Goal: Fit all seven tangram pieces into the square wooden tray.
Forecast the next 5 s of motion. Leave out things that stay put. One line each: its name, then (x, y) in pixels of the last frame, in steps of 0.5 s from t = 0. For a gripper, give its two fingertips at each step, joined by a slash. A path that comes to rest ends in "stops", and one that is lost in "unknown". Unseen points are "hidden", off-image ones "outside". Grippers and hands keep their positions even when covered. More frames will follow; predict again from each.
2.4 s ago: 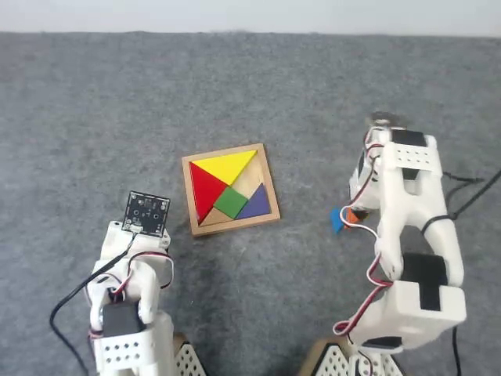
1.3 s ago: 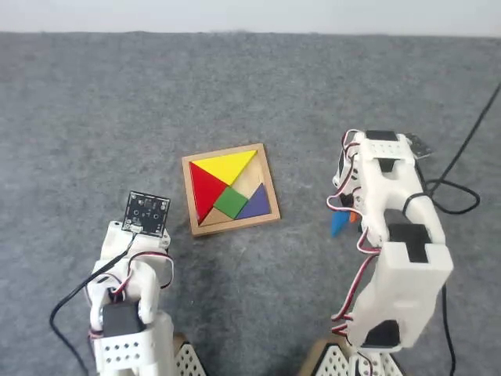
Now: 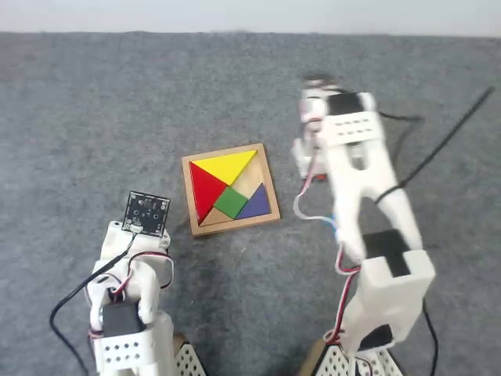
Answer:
orange parallelogram tangram piece: (319, 161) (253, 166) (255, 170) hidden hidden (244, 179) (244, 179) (244, 181) (247, 179) (252, 177) (254, 175)
right gripper: (309, 163)/(330, 161) (249, 173)/(264, 161) (250, 175)/(265, 163) (240, 179)/(256, 167) (237, 180)/(254, 168) (234, 180)/(253, 166) (240, 179)/(257, 166) (248, 178)/(263, 166) (250, 177)/(263, 166) (247, 177)/(259, 167) (270, 166)/(282, 157)

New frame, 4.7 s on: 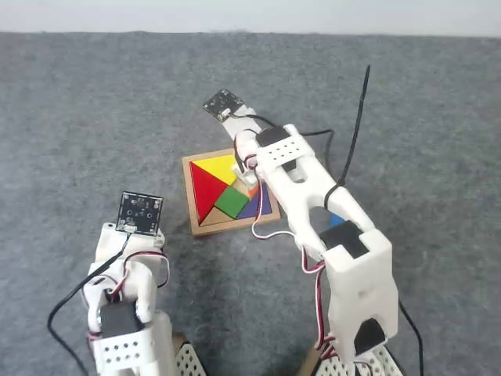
small blue triangle tangram piece: (341, 221) hidden hidden hidden hidden hidden (341, 221) (341, 221) (341, 222) (342, 216) (344, 208)
right gripper: (246, 177)/(258, 167) (287, 159)/(299, 151) (303, 178)/(315, 170) (319, 196)/(331, 189) (335, 215)/(348, 208) (335, 214)/(358, 212) (330, 210)/(356, 220) (328, 210)/(353, 222) (329, 213)/(351, 224) (331, 208)/(352, 215) (310, 192)/(329, 190)

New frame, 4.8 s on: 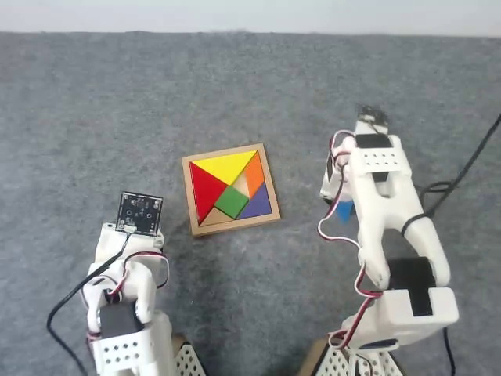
right gripper: (333, 201)/(354, 204) (275, 179)/(293, 169) (241, 186)/(257, 173) (232, 192)/(246, 178) (232, 192)/(246, 178) (232, 191)/(247, 177) (233, 191)/(248, 176) (234, 190)/(249, 175) (246, 193)/(258, 181) (240, 194)/(249, 186) (253, 197)/(262, 189)

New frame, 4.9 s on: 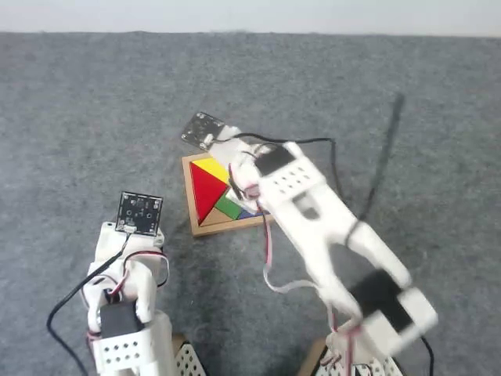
left gripper: (139, 222)/(145, 222) (139, 221)/(145, 222) (142, 220)/(148, 221) (156, 227)/(163, 228) (161, 233)/(167, 235) stops
right gripper: (244, 194)/(253, 186) (289, 207)/(297, 202) (313, 204)/(320, 201) (302, 225)/(309, 221) (314, 234)/(320, 231) (322, 243)/(328, 240) (328, 253)/(334, 249) stops

